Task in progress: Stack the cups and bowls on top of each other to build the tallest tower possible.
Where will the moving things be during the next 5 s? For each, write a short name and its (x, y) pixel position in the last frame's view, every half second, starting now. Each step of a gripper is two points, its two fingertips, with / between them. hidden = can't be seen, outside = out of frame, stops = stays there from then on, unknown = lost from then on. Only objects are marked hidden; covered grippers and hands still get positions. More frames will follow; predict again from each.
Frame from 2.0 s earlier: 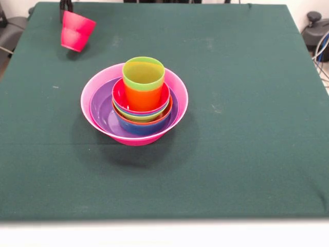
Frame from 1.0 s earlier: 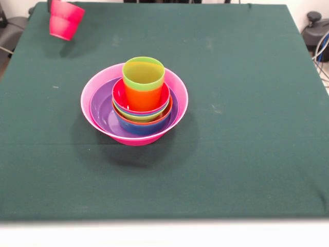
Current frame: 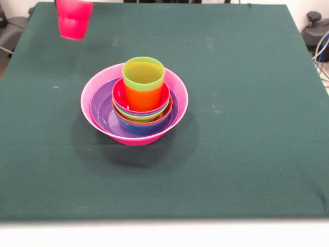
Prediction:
pink cup: (73, 19) (80, 7) (68, 7) (65, 15) (74, 23) (84, 32) (102, 42) (115, 45) (112, 43) (107, 40) (105, 34)
gripper: (65, 11)/(65, 11) outside outside (51, 3)/(51, 3) (60, 14)/(60, 14) (65, 20)/(65, 20) (89, 34)/(89, 34) (103, 37)/(103, 37) (98, 35)/(98, 35) (94, 32)/(94, 32) (87, 26)/(87, 26)

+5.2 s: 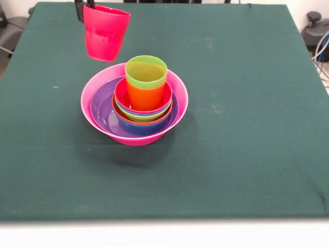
pink cup: (106, 32) (124, 30) (140, 31) (134, 33) (131, 39) (134, 42) (136, 42) (144, 58) (148, 71) stops
green cup: (146, 79) (146, 79) (146, 79) (146, 79) (143, 77) (139, 75) (140, 76) (145, 78) stops
gripper: (89, 23)/(89, 23) (108, 20)/(108, 20) (124, 22)/(124, 22) (115, 22)/(115, 22) (115, 30)/(115, 30) (118, 33)/(118, 33) (120, 33)/(120, 33) (135, 35)/(115, 33) (137, 35)/(115, 33) (131, 34)/(109, 31) (117, 20)/(98, 17)

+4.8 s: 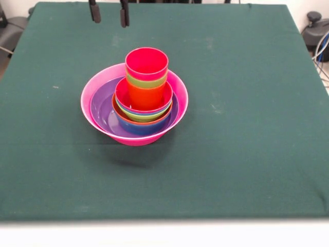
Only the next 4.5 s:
gripper: (123, 26)/(103, 23) (109, 17)/(90, 13) (83, 10)/(66, 6) (64, 15)/(48, 11) (82, 34)/(66, 31) (86, 40)/(71, 38) (83, 49)/(68, 47) (80, 56)/(64, 54) (80, 55)/(64, 53) (80, 40)/(65, 37)

